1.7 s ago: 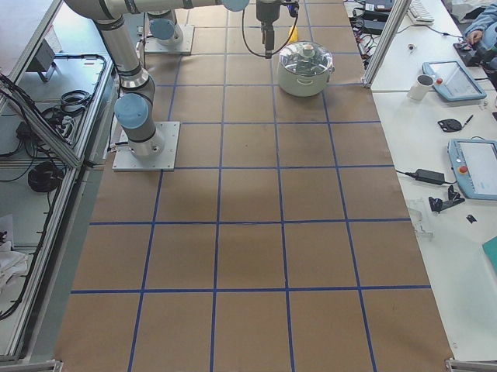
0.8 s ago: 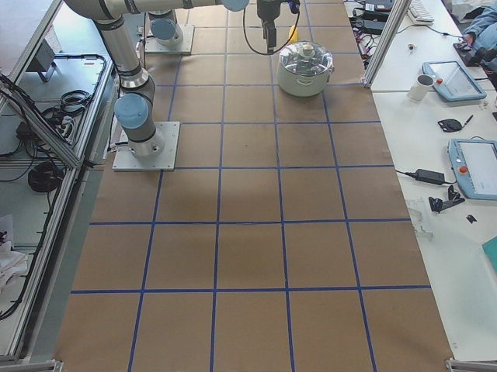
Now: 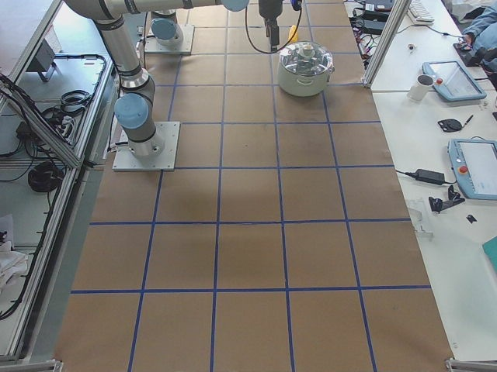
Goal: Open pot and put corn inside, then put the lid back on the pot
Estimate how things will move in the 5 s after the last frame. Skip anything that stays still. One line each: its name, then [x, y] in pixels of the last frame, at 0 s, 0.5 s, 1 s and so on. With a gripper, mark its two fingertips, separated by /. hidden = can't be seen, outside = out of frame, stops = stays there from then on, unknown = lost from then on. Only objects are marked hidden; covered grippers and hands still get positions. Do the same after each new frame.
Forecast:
glass pot lid: [306, 57] [306, 57] [306, 57] [306, 57] [306, 57] [306, 57] [306, 57] [306, 57] [298, 53] [290, 49] [279, 49]
yellow corn cob: [294, 35] [294, 35] [294, 35] [294, 35] [294, 35] [294, 35] hidden hidden hidden [303, 9] [305, 19]
robot's left gripper: [292, 1]/[279, 8] [298, 14]/[283, 19] [301, 25]/[285, 29] [299, 33]/[284, 35] [298, 37]/[283, 39] [298, 39]/[283, 40] [296, 40]/[285, 41] [295, 31]/[288, 32] [298, 17]/[291, 18] [301, 9]/[295, 11] [307, 18]/[301, 22]
robot's right gripper: [270, 40]/[275, 54] [274, 38]/[279, 52] [282, 35]/[287, 51] [301, 35]/[305, 49] [306, 39]/[309, 52] [308, 47]/[311, 59] [308, 49]/[310, 59] [308, 50]/[310, 57] [307, 42]/[308, 49] [296, 33]/[297, 40] [279, 39]/[280, 47]

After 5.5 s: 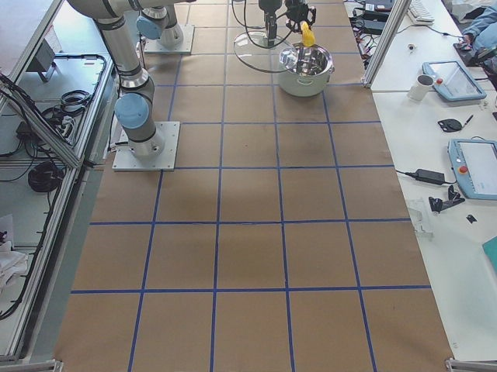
glass pot lid: [266, 51] [267, 51] [268, 51] [270, 50] [279, 50] [289, 50] [297, 50] [303, 51] [305, 52] stops
yellow corn cob: [308, 34] [307, 46] [307, 58] [307, 68] [304, 69] stops
robot's left gripper: [311, 37]/[304, 41] [312, 59]/[305, 61] [311, 62]/[304, 65] [316, 53]/[299, 62] [310, 36]/[293, 46] [302, 13]/[288, 22] [289, 2]/[279, 11] outside outside outside/[261, 4] outside/[259, 5]
robot's right gripper: [270, 40]/[271, 47] [269, 40]/[271, 47] [270, 39]/[272, 46] [272, 38]/[274, 46] [274, 37]/[276, 45] [287, 35]/[289, 42] [301, 41]/[303, 48] [306, 42]/[307, 49] [307, 44]/[308, 51] [309, 45]/[310, 52] [309, 48]/[309, 55]

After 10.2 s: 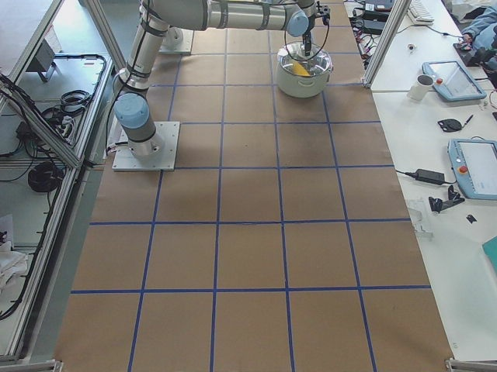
robot's right gripper: [307, 52]/[308, 58] [308, 50]/[309, 57] [308, 49]/[310, 56] [308, 51]/[310, 58] [308, 51]/[310, 58] [308, 51]/[309, 58] [308, 51]/[309, 58] [307, 52]/[309, 59] [307, 52]/[309, 59] [305, 43]/[308, 56] [295, 36]/[299, 49]

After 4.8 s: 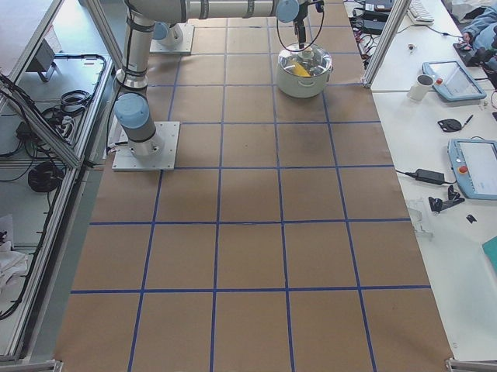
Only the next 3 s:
robot's right gripper: [298, 38]/[302, 50] [286, 34]/[290, 47] [266, 29]/[268, 43] [259, 31]/[261, 45] [268, 29]/[272, 44] [273, 31]/[277, 45] [273, 33]/[278, 47]

